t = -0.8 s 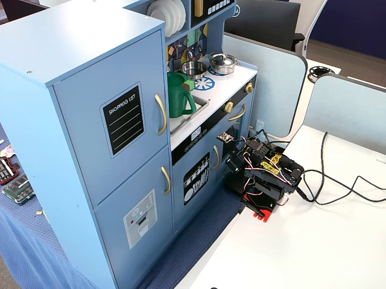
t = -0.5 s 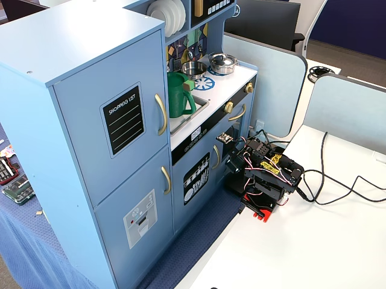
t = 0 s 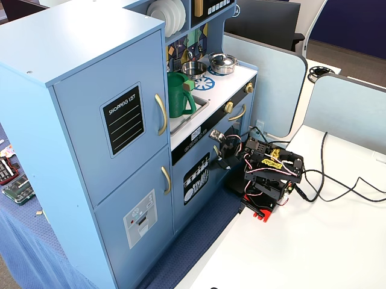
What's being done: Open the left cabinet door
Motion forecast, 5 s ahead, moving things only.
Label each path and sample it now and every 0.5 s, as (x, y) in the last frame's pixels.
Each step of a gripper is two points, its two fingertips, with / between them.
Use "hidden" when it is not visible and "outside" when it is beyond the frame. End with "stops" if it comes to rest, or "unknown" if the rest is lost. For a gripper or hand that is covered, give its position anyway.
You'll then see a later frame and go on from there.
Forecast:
blue cabinet door with shopping list: (120, 115) (120, 115) (120, 115) (127, 119) (130, 121) (133, 124) (137, 129) (140, 134) stops
black robot gripper: (206, 168)/(210, 172) (180, 134)/(180, 144) (165, 116)/(164, 129) (165, 127)/(168, 143) (181, 126)/(185, 140) (193, 128)/(196, 140) (185, 137)/(188, 149) (185, 145)/(188, 156) (196, 158)/(198, 165) (208, 170)/(211, 174) (218, 177)/(220, 180)

